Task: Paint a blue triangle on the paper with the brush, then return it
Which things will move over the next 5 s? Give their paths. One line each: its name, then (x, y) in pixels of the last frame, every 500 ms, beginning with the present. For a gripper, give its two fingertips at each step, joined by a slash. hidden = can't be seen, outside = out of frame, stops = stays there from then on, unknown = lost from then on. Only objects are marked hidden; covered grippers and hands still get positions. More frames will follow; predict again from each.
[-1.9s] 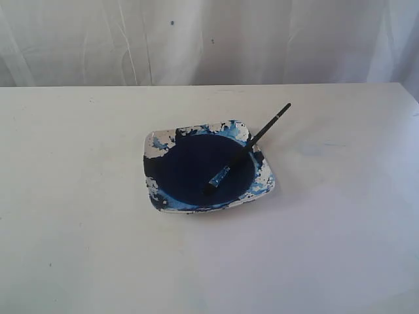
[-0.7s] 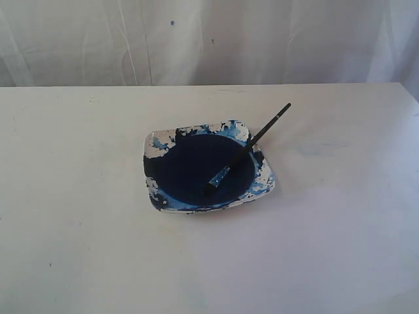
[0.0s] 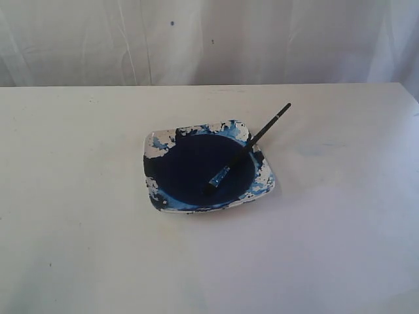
robot's left gripper: outside outside outside (107, 157)/(107, 157) (173, 209)/(173, 209) (245, 227)/(246, 228) (255, 217)/(257, 217) (253, 220)/(254, 221) (248, 213)/(250, 213) (244, 209)/(245, 209) (243, 210)/(244, 209)

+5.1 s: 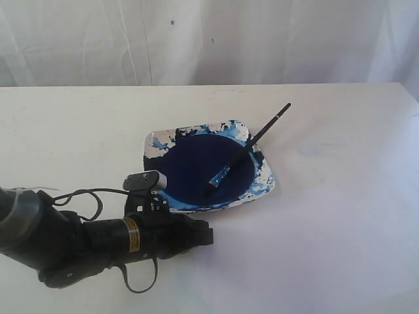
robot's right gripper: outside outside outside outside outside outside outside outside outside (385, 62)/(385, 62) (298, 102)/(305, 109)

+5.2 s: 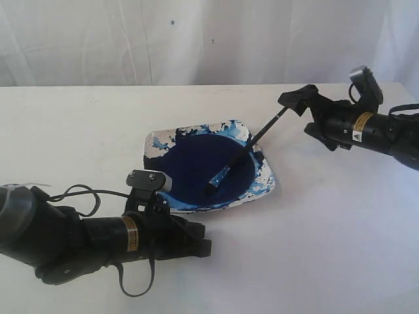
black paintbrush: (246, 150) (246, 150) (246, 150) (246, 150) (246, 150) (247, 151) (250, 152) (251, 153) (249, 142) (256, 117) (269, 94)
robot's right gripper: (279, 98)/(304, 126) (266, 97)/(290, 125) (264, 98)/(286, 123) (258, 99)/(281, 124) (258, 103)/(279, 125) (250, 105)/(266, 126) (257, 113)/(263, 121) (260, 116)/(263, 119) (261, 107)/(264, 111) (260, 80)/(262, 84) (288, 47)/(290, 51)

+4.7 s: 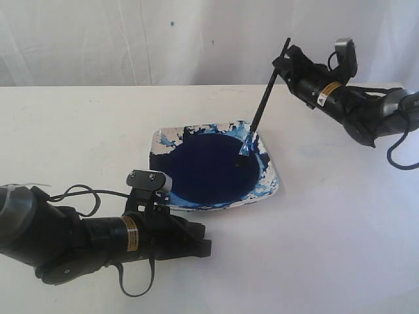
black paintbrush: (264, 103) (273, 85) (279, 77) (282, 74) (284, 70) (284, 67) (282, 64) (279, 62) (274, 71) (289, 76) (269, 113)
robot's right gripper: (275, 60)/(276, 64) (294, 39)/(296, 42) (296, 36)/(299, 38) (304, 36)/(307, 38) (307, 26)/(310, 28) (300, 28)/(302, 31) (302, 32)/(305, 35) (300, 24)/(302, 27) (296, 27)/(297, 31) (301, 15)/(302, 18) (278, 47)/(281, 49)

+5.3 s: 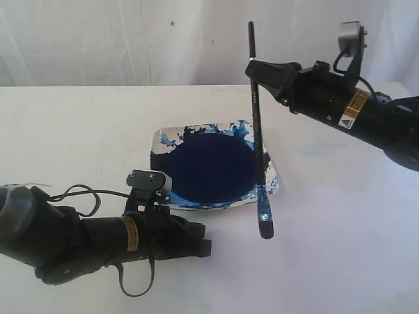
black paintbrush: (258, 133) (231, 150) (225, 167) (228, 167) (232, 167) (261, 155) (290, 142) (317, 136) (323, 124) (319, 113) (297, 130)
robot's right gripper: (244, 67)/(247, 69) (202, 90)/(206, 91) (204, 103)/(207, 104) (205, 108)/(209, 108) (210, 109)/(214, 109) (223, 103)/(228, 101) (268, 90)/(273, 90) (314, 82)/(319, 82) (316, 69)/(321, 70) (309, 36)/(313, 37) (283, 68)/(287, 68)

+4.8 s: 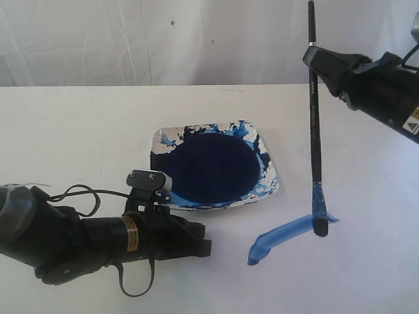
black paintbrush: (315, 122) (269, 141) (265, 151) (260, 160) (259, 165) (266, 164) (260, 154) (256, 165) (259, 183) (289, 196) (319, 198)
robot's right gripper: (302, 53)/(306, 54) (256, 76)/(261, 76) (248, 105)/(253, 106) (248, 102)/(253, 102) (245, 103)/(250, 103) (250, 99)/(256, 98) (245, 96)/(250, 95) (241, 107)/(246, 107) (239, 122)/(245, 122) (264, 131)/(270, 130) (296, 131)/(303, 130)

